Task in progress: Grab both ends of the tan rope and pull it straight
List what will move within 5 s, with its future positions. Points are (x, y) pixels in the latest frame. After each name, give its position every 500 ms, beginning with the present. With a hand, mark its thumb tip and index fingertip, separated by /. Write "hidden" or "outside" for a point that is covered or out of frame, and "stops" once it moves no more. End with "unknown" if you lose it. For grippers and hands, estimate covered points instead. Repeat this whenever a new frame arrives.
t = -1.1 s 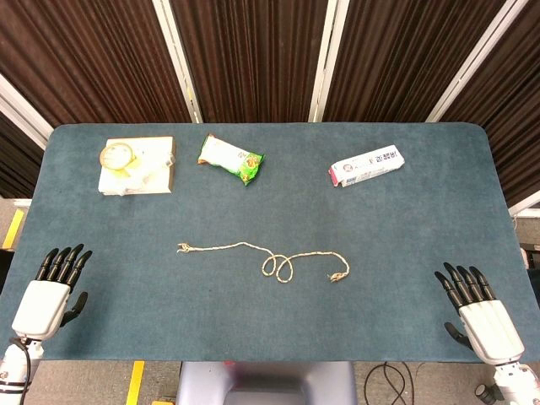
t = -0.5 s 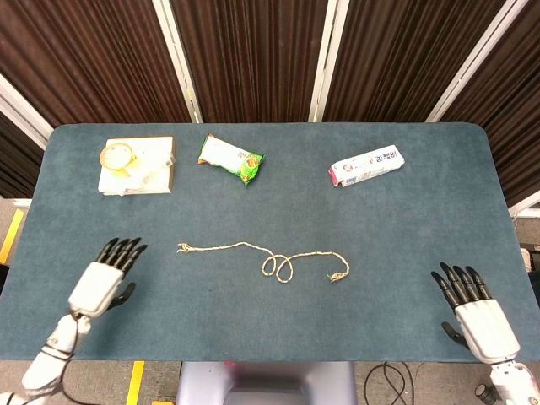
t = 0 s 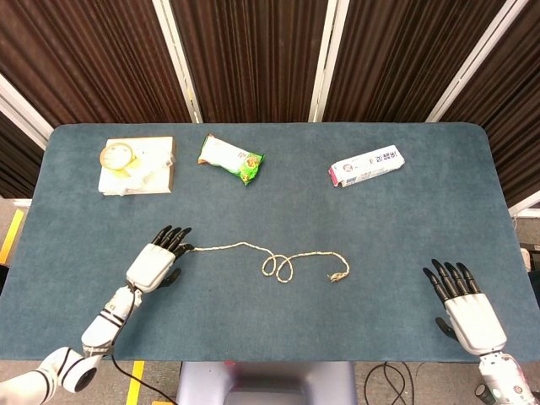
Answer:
tan rope: (272, 256) (272, 256) (272, 256) (272, 256) (270, 257) (266, 259) (265, 259) (263, 259) (262, 259) (270, 257) (279, 248)
left robot hand: (180, 269)/(192, 247) (183, 252)/(187, 242) (186, 251)/(190, 243) (186, 251)/(189, 243) (181, 256)/(184, 246) (173, 256)/(176, 247) (170, 255)/(173, 246) (165, 253)/(169, 244) (157, 250)/(160, 242) (141, 248)/(144, 240) (129, 247)/(132, 239)
right robot hand: (437, 318)/(424, 269) (439, 318)/(425, 268) (440, 318)/(428, 267) (439, 317)/(425, 268) (395, 296)/(379, 262) (343, 274)/(338, 265) (330, 274)/(327, 264) (335, 272)/(331, 263) (346, 267)/(342, 257) (399, 254)/(395, 243) (432, 250)/(430, 240)

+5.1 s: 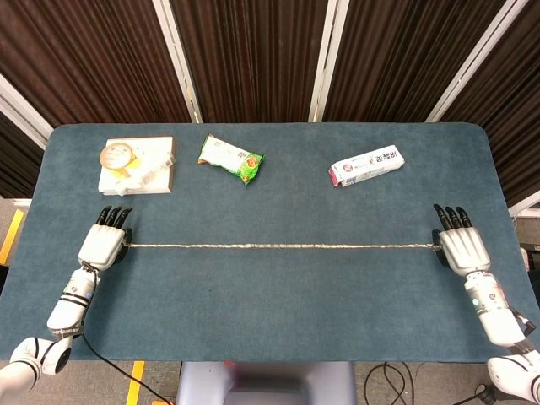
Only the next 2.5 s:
left robot hand: (127, 247)/(130, 239) (131, 249)/(134, 240) (132, 249)/(138, 235) (117, 257)/(123, 220) (88, 284)/(88, 240) (72, 296)/(70, 252)
right robot hand: (437, 250)/(435, 240) (435, 256)/(432, 247) (438, 260)/(432, 245) (453, 262)/(444, 226) (469, 282)/(466, 239) (474, 305)/(472, 259)

